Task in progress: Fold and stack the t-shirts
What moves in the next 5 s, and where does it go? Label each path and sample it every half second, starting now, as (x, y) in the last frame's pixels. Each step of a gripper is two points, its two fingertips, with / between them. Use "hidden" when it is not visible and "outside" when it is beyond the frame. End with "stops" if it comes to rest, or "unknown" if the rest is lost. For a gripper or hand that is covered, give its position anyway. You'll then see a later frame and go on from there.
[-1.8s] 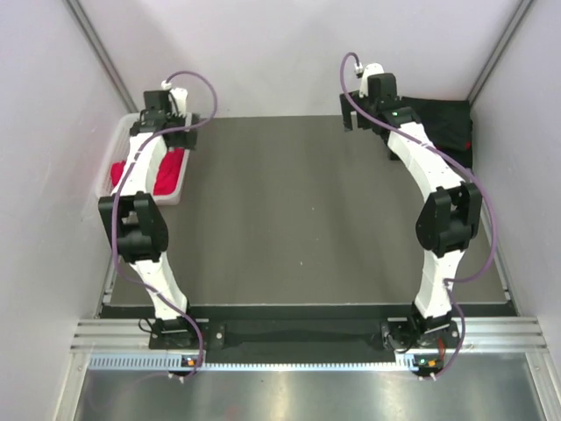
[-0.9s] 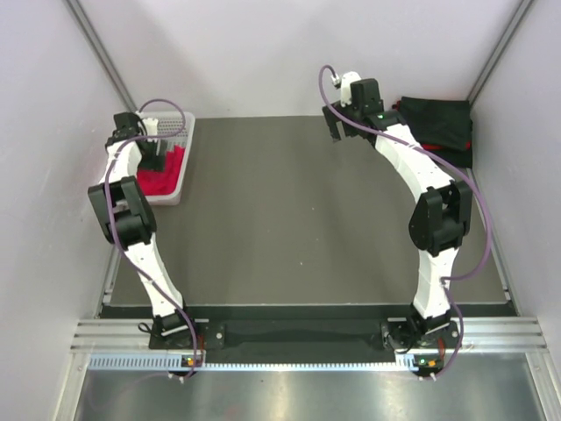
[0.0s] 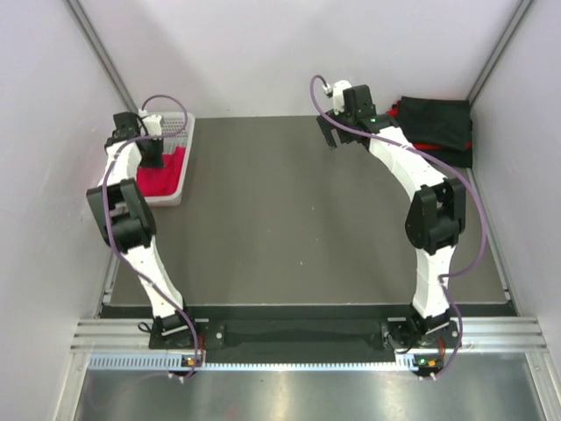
pink-red t-shirt: (150, 174) (168, 139) (210, 95) (231, 100) (255, 137) (280, 173) (298, 199) stops
robot's left gripper: (165, 167)/(165, 167) (168, 96)/(168, 96) outside outside outside (238, 116)/(238, 116) (243, 180)/(253, 189) (234, 195)/(244, 201) (223, 191)/(234, 196) (221, 190)/(232, 195) (215, 181)/(227, 187)
robot's right gripper: (330, 140)/(356, 127) (326, 139)/(353, 125) (331, 131)/(358, 117) (365, 113)/(395, 103) (372, 100)/(403, 91) (401, 112)/(434, 105) (378, 197)/(393, 189) (360, 244)/(364, 222) (353, 255)/(354, 233) (354, 229)/(354, 229) (360, 248)/(362, 233)

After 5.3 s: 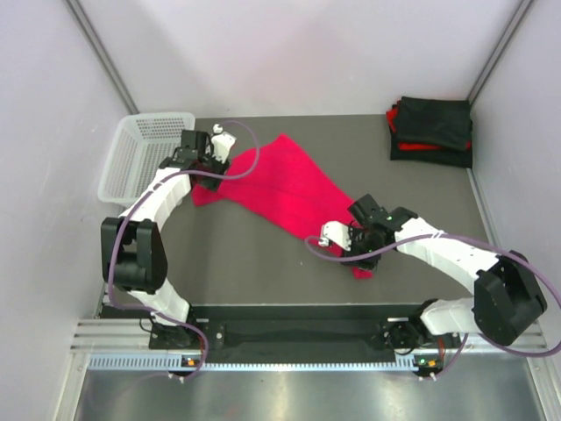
pink-red t-shirt: (298, 199) (297, 197) (292, 188) (295, 194) (296, 183) (302, 160) (288, 173) (280, 188) stops
robot's left gripper: (207, 177)/(219, 184) (206, 179)/(218, 186) (204, 185)/(216, 194) (207, 204)/(215, 213) (210, 199)/(210, 199) (180, 146)/(180, 146) (159, 104)/(159, 104) (192, 131)/(192, 131) (207, 155)/(207, 155) (209, 160)/(209, 160) (210, 161)/(210, 161)
robot's right gripper: (362, 268)/(364, 250) (355, 263)/(356, 256) (360, 191)/(360, 191) (358, 196)/(358, 196) (366, 188)/(366, 188) (410, 138)/(410, 138) (434, 116)/(434, 116) (380, 161)/(398, 149) (353, 226)/(357, 207) (346, 221)/(348, 205) (351, 217)/(352, 212)

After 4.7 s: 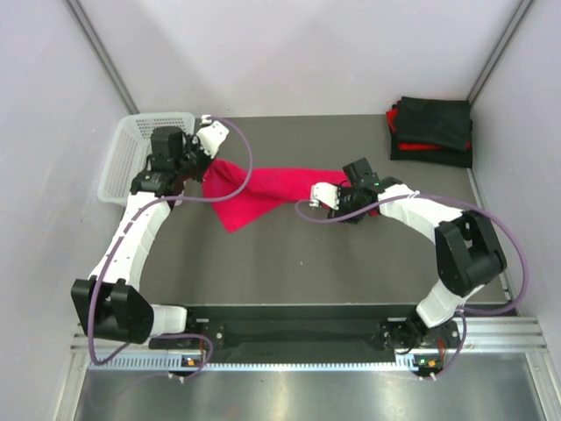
pink-red t-shirt: (280, 190) (279, 189) (286, 178) (302, 160) (309, 212) (307, 235) stops
robot's left gripper: (209, 160)/(209, 160) (209, 161)/(209, 161) (199, 140)/(199, 140) (154, 83)/(154, 83) (190, 124)/(190, 124) (219, 166)/(219, 166) (228, 162)/(228, 162) (224, 169)/(224, 169) stops
robot's right gripper: (347, 219)/(349, 204) (354, 208)/(354, 208) (370, 120)/(370, 120) (428, 97)/(428, 97) (409, 125)/(409, 125) (384, 167)/(391, 159) (392, 246)/(389, 235) (375, 268)/(370, 259) (373, 273)/(367, 265) (373, 273)/(368, 264) (370, 263)/(370, 263)

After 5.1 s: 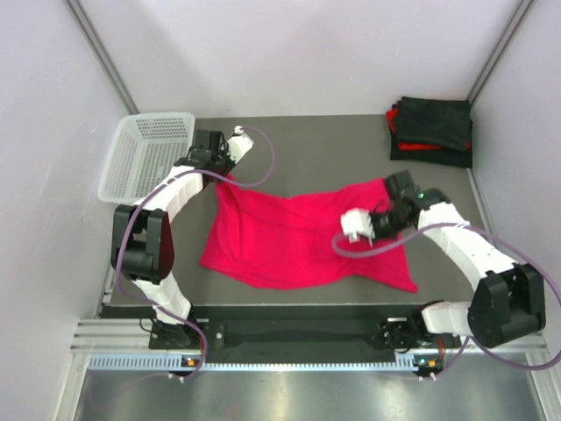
robot's left gripper: (221, 171)/(221, 171) (216, 161)/(226, 171) (209, 153)/(219, 163) (187, 157)/(197, 161) (202, 165)/(211, 167) (203, 171)/(214, 173) (202, 171)/(213, 173) (204, 178)/(211, 179) (205, 180)/(212, 181) (206, 186)/(214, 188) (209, 185)/(218, 187)
robot's right gripper: (369, 237)/(369, 237) (371, 171)/(371, 171) (376, 161)/(376, 161) (378, 162)/(378, 162) (378, 162)/(378, 162) (379, 163)/(379, 163) (378, 164)/(378, 164) (378, 164)/(378, 164) (378, 164)/(378, 164) stops

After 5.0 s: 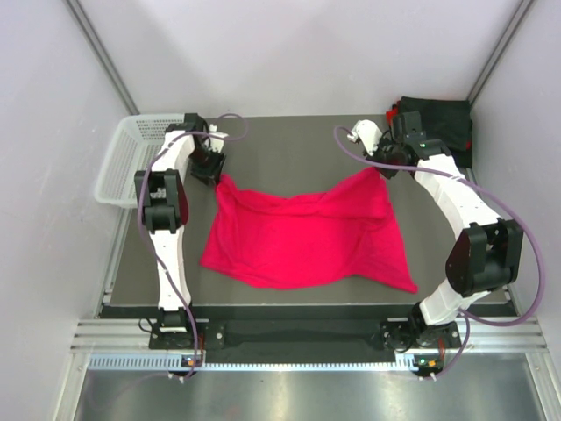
pink-red t-shirt: (307, 233) (307, 233) (307, 233) (307, 233) (307, 233) (307, 233) (304, 224) (313, 177) (339, 158) (338, 224) (309, 251)
robot's left gripper: (209, 185)/(218, 187) (208, 179)/(216, 181) (218, 172)/(227, 176) (220, 164)/(230, 168) (226, 169)/(231, 170) (225, 170)/(225, 170) (214, 152)/(214, 152) (179, 81)/(179, 81) (147, 99)/(147, 99) (90, 115)/(90, 115) (177, 139)/(177, 139)
robot's right gripper: (378, 168)/(378, 168) (378, 169)/(378, 169) (378, 169)/(378, 169) (377, 170)/(377, 170) (377, 171)/(377, 171) (376, 172)/(376, 172) (379, 165)/(379, 165) (448, 66)/(448, 66) (507, 91)/(507, 91) outside (471, 100)/(471, 100)

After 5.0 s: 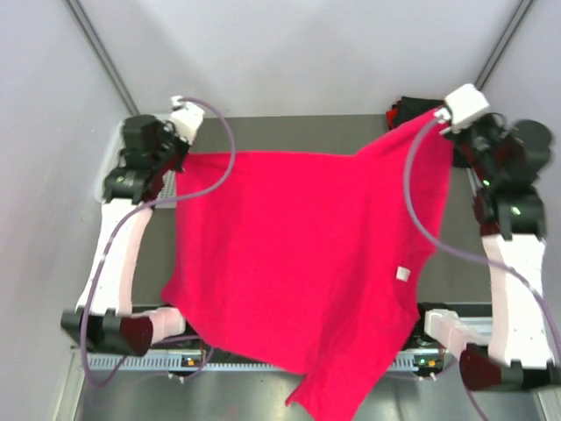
pink-red t-shirt: (307, 253) (307, 233) (301, 218) (298, 211) (297, 206) (294, 203) (293, 207) (293, 208) (293, 210) (293, 218) (293, 220)
robot's left gripper: (182, 147)/(182, 147) (214, 164)/(214, 164) (210, 143)/(210, 143) (203, 138)/(203, 138) (204, 133)/(204, 133) (202, 133)/(202, 133) (199, 138)/(199, 138) (202, 139)/(202, 139) (202, 140)/(202, 140) (203, 150)/(203, 150) (200, 163)/(200, 163)
robot's right gripper: (462, 105)/(462, 105) (397, 116)/(397, 116) (373, 105)/(373, 105) (368, 89)/(368, 89) (370, 102)/(370, 102) (380, 98)/(380, 98) (375, 127)/(375, 127) (382, 127)/(382, 127) (394, 129)/(394, 129) (394, 154)/(394, 154) (388, 178)/(388, 178)

